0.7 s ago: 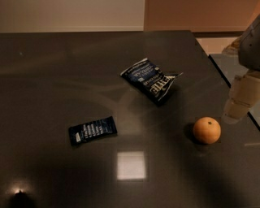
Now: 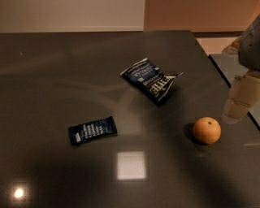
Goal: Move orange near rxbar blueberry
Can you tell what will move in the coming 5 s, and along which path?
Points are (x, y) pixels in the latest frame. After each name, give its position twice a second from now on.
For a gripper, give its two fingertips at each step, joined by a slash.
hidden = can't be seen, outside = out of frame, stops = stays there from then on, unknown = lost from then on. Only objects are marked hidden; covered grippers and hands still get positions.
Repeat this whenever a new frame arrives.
orange fruit: (207, 130) (207, 130) (207, 130) (207, 130) (207, 130) (207, 130) (204, 129) (199, 127) (184, 122) (165, 117) (150, 118)
robot gripper: (223, 52)/(227, 121) (219, 63)/(227, 131) (215, 73)/(226, 141) (209, 84)/(223, 152) (208, 95)/(222, 162) (205, 104)/(216, 156) (200, 109)/(209, 149) (195, 111)/(201, 140) (179, 109)/(184, 133) (160, 106)/(164, 128) (144, 106)/(149, 129)

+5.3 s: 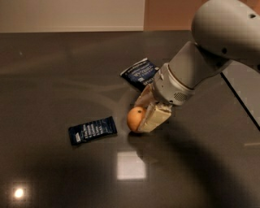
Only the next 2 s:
orange fruit: (140, 119) (132, 120) (130, 120) (129, 120) (128, 119)
robot gripper: (134, 107)/(139, 130) (127, 107)/(132, 130) (124, 108)/(129, 131) (123, 108)/(129, 131) (123, 106)/(128, 130)

